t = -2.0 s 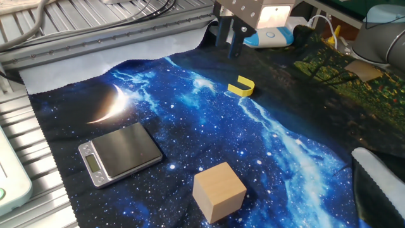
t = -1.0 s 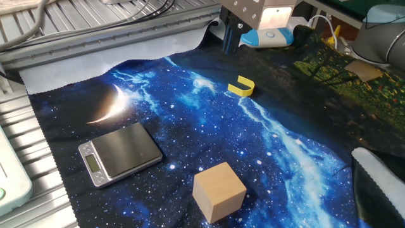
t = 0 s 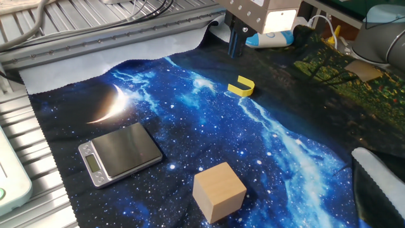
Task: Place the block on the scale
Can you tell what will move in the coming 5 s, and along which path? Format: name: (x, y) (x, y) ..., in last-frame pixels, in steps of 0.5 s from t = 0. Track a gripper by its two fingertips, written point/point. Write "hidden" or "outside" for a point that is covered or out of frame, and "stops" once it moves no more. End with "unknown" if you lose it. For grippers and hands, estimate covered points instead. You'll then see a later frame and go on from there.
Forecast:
gripper: (238, 50)/(235, 48) (237, 52)/(235, 50) (235, 51)/(232, 49) (239, 50)/(237, 48) (245, 52)/(242, 51) (253, 57)/(250, 56) (260, 60)/(257, 58) (250, 57)/(248, 55) (248, 52)/(245, 51) (236, 59)/(233, 57) (214, 91)/(211, 89)

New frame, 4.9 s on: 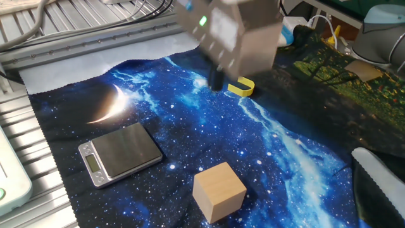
gripper: (216, 86)/(214, 83) (199, 129)/(196, 125) (189, 181)/(187, 177) (201, 207)/(199, 202) (208, 193)/(205, 189) (226, 190)/(210, 167) (233, 194)/(208, 161) (227, 198)/(205, 164) (224, 206)/(203, 171) (227, 205)/(199, 160) (225, 206)/(197, 162)

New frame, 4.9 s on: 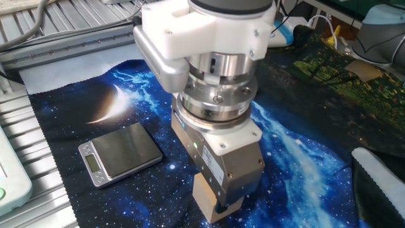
wooden cube block: (219, 192) (219, 192) (220, 193) (220, 194) (220, 195) (220, 194) (218, 190) (216, 185) (209, 173) (200, 159) (191, 147)
gripper: (225, 205)/(197, 161) (229, 210)/(202, 165) (230, 208)/(209, 174) (231, 209)/(212, 175) (227, 203)/(215, 181) (223, 197)/(217, 185) (220, 188)/(218, 184) (218, 183)/(216, 179) (209, 168)/(207, 165) (198, 153)/(197, 150) (189, 141)/(187, 138)

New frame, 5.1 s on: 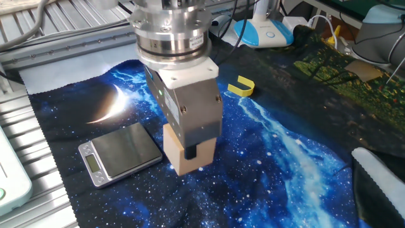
wooden cube block: (189, 144) (181, 142) (174, 150) (172, 154) (168, 155) (165, 156) (161, 155) (145, 147) (122, 133) (110, 127) (110, 136)
gripper: (187, 140)/(186, 137) (180, 139)/(178, 136) (171, 149)/(170, 146) (170, 153)/(168, 150) (165, 154)/(164, 150) (162, 154)/(161, 151) (161, 155)/(160, 151) (144, 147)/(142, 144) (117, 128)/(115, 125) (106, 126)/(105, 123) (107, 135)/(106, 133)

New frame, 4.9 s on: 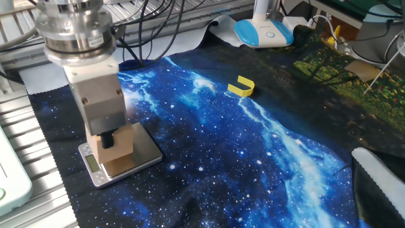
wooden cube block: (109, 136) (113, 137) (117, 136) (119, 136) (120, 138) (120, 138) (120, 137) (120, 138) stops
gripper: (106, 134)/(105, 132) (110, 135)/(109, 133) (115, 134)/(114, 131) (117, 134)/(116, 132) (117, 136)/(116, 134) (118, 135)/(117, 132) (117, 134)/(116, 132) (119, 138)/(115, 130) (120, 138)/(116, 130) (124, 141)/(116, 127) (128, 145)/(115, 125)

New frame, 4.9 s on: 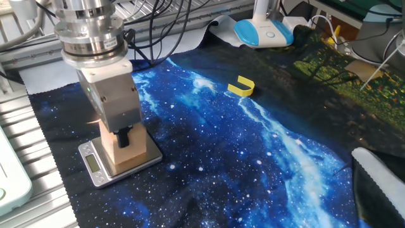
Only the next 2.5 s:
gripper: (127, 145)/(115, 125) (128, 146)/(115, 125) (127, 143)/(113, 123) (126, 145)/(109, 118) (124, 145)/(107, 116) (120, 135)/(106, 111)

